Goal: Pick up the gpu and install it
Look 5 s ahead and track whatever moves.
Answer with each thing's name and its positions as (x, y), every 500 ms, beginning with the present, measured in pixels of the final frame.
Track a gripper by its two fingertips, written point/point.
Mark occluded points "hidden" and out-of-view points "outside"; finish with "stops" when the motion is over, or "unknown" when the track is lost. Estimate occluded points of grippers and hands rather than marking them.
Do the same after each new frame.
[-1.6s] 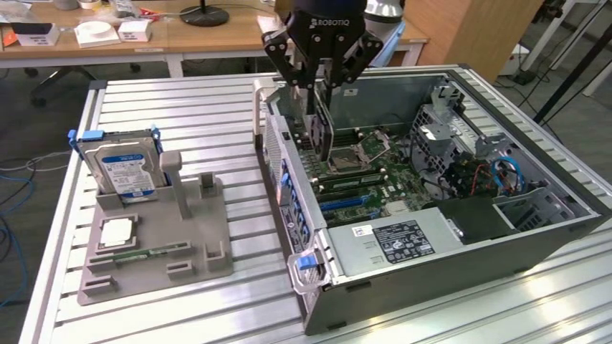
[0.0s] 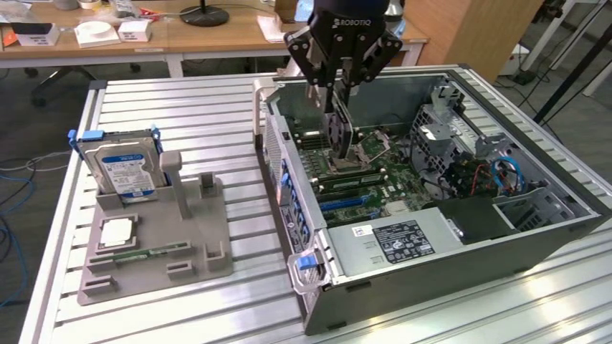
graphics card: (333, 118) (338, 118) (343, 117) (348, 116) (353, 116) (358, 115) (362, 114) (366, 114) (371, 113) (376, 112) (381, 112)
gripper: (339, 110)/(327, 111) (344, 110)/(331, 110) (348, 109)/(336, 110) (353, 109)/(341, 109) (357, 108)/(345, 109) (361, 108)/(350, 109) (366, 107)/(354, 108) (370, 107)/(359, 108) (375, 107)/(364, 107) (380, 106)/(368, 107) (384, 106)/(373, 106)

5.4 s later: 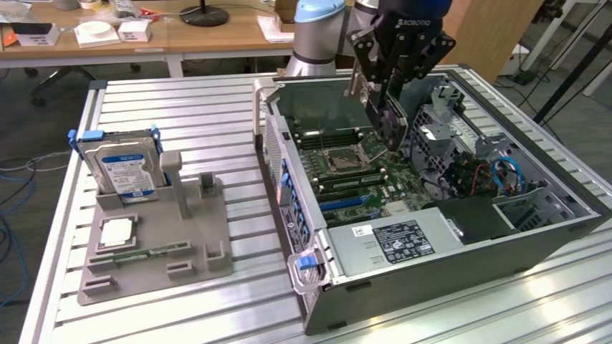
graphics card: (384, 111) (389, 110) (394, 110) (397, 109) (401, 108) (405, 108) (410, 107) (414, 107) stops
gripper: (388, 105)/(377, 106) (393, 105)/(382, 106) (398, 104)/(387, 105) (402, 104)/(391, 105) (406, 104)/(396, 104) (411, 103)/(400, 104) (415, 103)/(404, 104) (419, 102)/(409, 103) (423, 102)/(413, 103) stops

